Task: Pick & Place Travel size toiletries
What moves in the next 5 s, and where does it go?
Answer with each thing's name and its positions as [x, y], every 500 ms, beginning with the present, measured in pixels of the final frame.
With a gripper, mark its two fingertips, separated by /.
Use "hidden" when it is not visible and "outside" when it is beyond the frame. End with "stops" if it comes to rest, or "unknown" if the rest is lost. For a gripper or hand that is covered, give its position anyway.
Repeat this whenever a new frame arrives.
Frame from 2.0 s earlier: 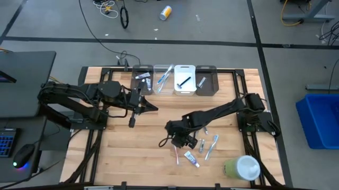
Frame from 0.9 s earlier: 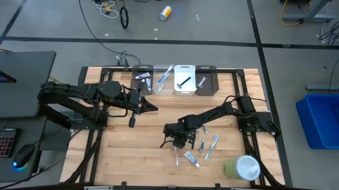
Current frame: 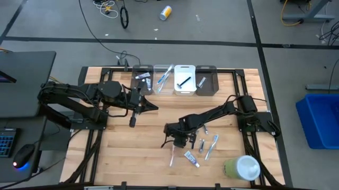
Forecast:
pink and white toothbrush: [173, 154] [172, 152] [167, 139] [160, 114] [161, 84] [161, 65] [164, 63] [163, 68] [164, 71] [163, 77] [162, 82]
robot's left gripper: [158, 109]/[158, 109] [158, 108]/[158, 108] [151, 97]/[151, 98] [137, 77]/[137, 77] [135, 72]/[135, 72] stops
robot's right gripper: [177, 138]/[174, 137] [177, 137]/[174, 136] [176, 125]/[173, 123] [172, 107]/[171, 104] [173, 87]/[173, 84] [171, 75]/[173, 73] [170, 76]/[172, 75] [167, 83]/[169, 82] stops

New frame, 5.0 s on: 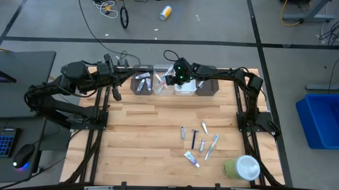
robot's left gripper: [135, 71]/[135, 72] [135, 71]/[135, 72] [135, 71]/[135, 72] [135, 72]/[135, 72] [137, 72]/[137, 73] [144, 79]/[144, 79] [145, 89]/[145, 89] [140, 89]/[140, 89] [138, 87]/[138, 87] stops
robot's right gripper: [167, 83]/[171, 82] [169, 80]/[170, 80] [171, 81]/[171, 80] [173, 83]/[173, 83] [185, 98]/[185, 98] [200, 116]/[200, 116] [202, 121]/[202, 121] [202, 125]/[202, 125] [200, 134]/[200, 133] [197, 132]/[195, 129] [195, 136]/[191, 130]

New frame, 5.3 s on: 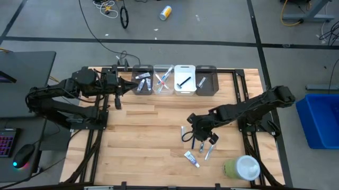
dark blue razor: [194, 139] [194, 139] [194, 139] [193, 139] [193, 139] [193, 139] [192, 136] [186, 124] [184, 99] [185, 73] [186, 69]
robot's right gripper: [197, 137]/[192, 132] [199, 137]/[194, 135] [197, 137]/[192, 135] [196, 138]/[193, 136] [196, 137]/[194, 137] [197, 137]/[195, 136] [196, 135]/[194, 134] [190, 124]/[189, 123] [184, 104]/[183, 102] [186, 72]/[187, 71] [185, 72]/[186, 71]

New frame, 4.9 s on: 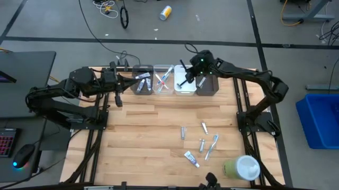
dark blue razor: [185, 68] [186, 74] [187, 80] [187, 84] stops
robot's right gripper: [186, 71]/[186, 70] [185, 75]/[186, 74] [184, 77]/[187, 75] [182, 76]/[184, 73] [178, 86]/[179, 85] [178, 104]/[178, 103] [185, 122]/[185, 121] [193, 133]/[193, 133] [203, 127]/[203, 127] [208, 121]/[207, 120] [214, 124]/[208, 120]

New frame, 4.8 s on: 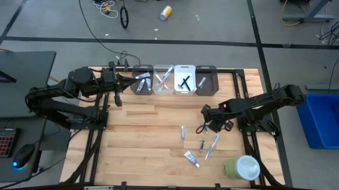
silver nail clipper: [204, 128] [204, 128] hidden hidden hidden hidden hidden hidden hidden hidden [197, 109]
robot's right gripper: [213, 123]/[209, 120] [213, 125]/[206, 122] [208, 128]/[201, 125] [206, 128]/[200, 126] [209, 126]/[203, 124] [209, 122]/[203, 121] [207, 122]/[203, 120] [207, 122]/[206, 121] [207, 122]/[205, 121] [202, 122]/[201, 121] [197, 111]/[196, 109]

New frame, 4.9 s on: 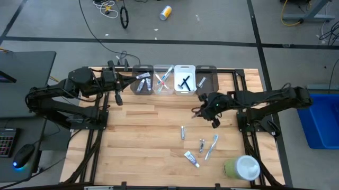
silver nail clipper: [197, 115] [202, 88] [210, 74] hidden hidden hidden hidden hidden [206, 85] stops
robot's right gripper: [197, 115]/[196, 114] [202, 90]/[202, 88] [211, 74]/[212, 73] [210, 74]/[212, 73] [208, 79]/[210, 78] [207, 79]/[210, 78] [207, 80]/[212, 77] [202, 84]/[204, 81] [193, 100]/[193, 100] [191, 113]/[191, 112] [189, 121]/[188, 117]

